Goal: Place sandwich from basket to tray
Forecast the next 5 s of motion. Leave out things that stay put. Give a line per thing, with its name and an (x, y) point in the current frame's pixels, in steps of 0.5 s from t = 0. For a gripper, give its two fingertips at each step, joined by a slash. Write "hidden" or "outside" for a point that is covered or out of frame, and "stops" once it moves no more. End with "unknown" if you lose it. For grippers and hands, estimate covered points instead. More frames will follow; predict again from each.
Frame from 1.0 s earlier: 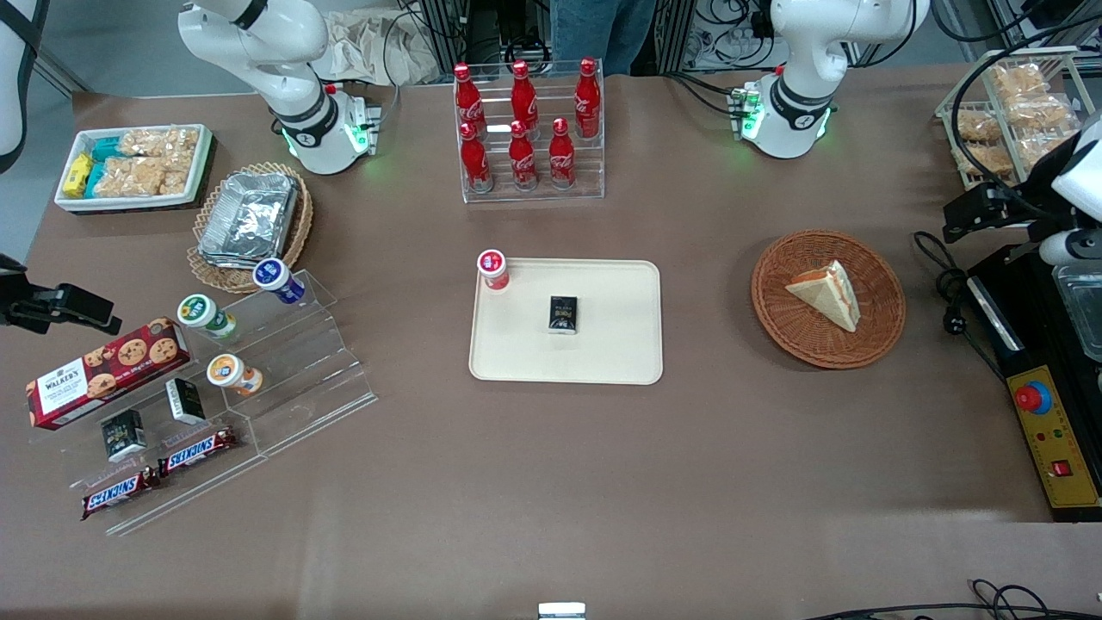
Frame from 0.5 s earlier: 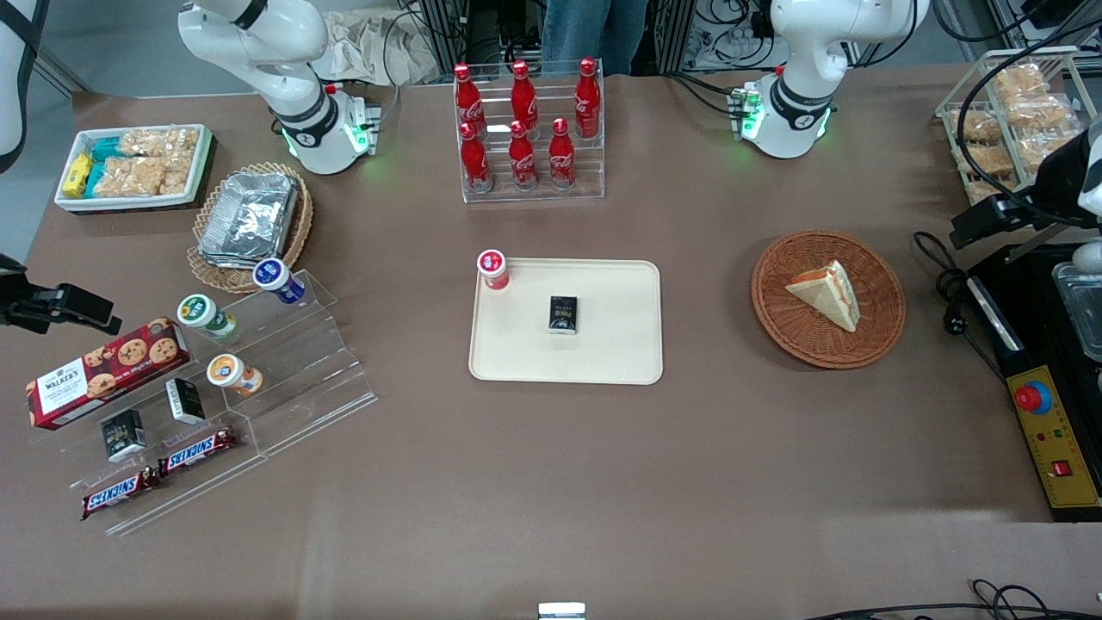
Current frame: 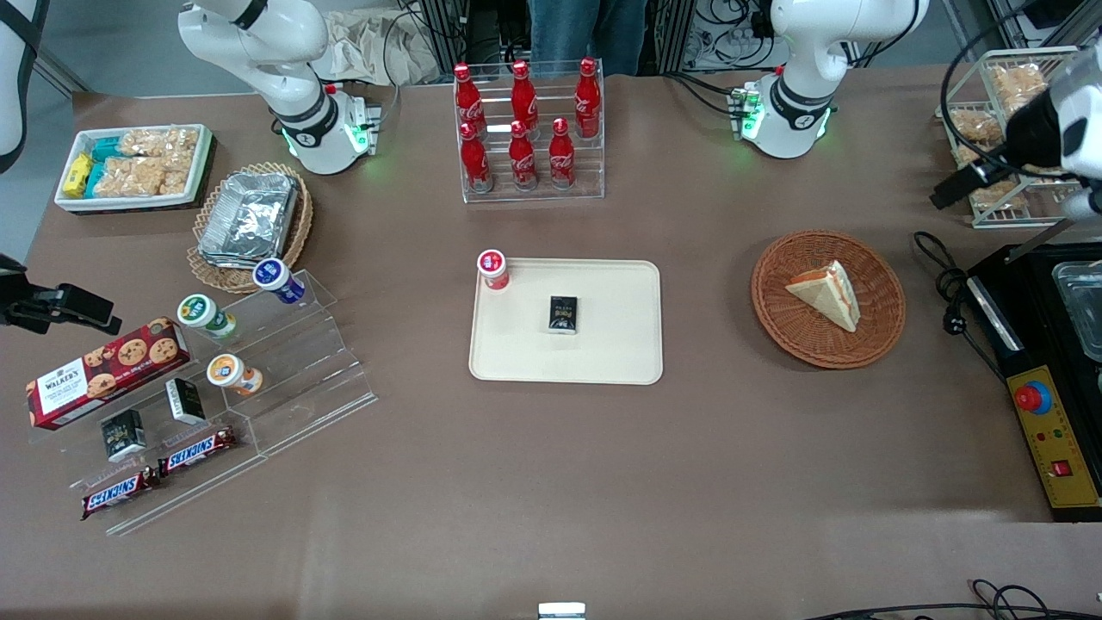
triangular sandwich: (826, 293) (826, 293) (826, 293) (826, 293) (826, 293) (832, 294) (863, 265) (827, 225) (721, 255) (652, 305) (647, 321)
right gripper: (933, 193)/(937, 205) (909, 179)/(915, 190) (878, 207)/(885, 218) (843, 263)/(851, 274) (822, 291)/(831, 303) (825, 290)/(834, 303) (856, 248)/(865, 263) (813, 193)/(832, 209) (704, 231)/(732, 242) (640, 304)/(666, 306) (633, 321)/(661, 324)

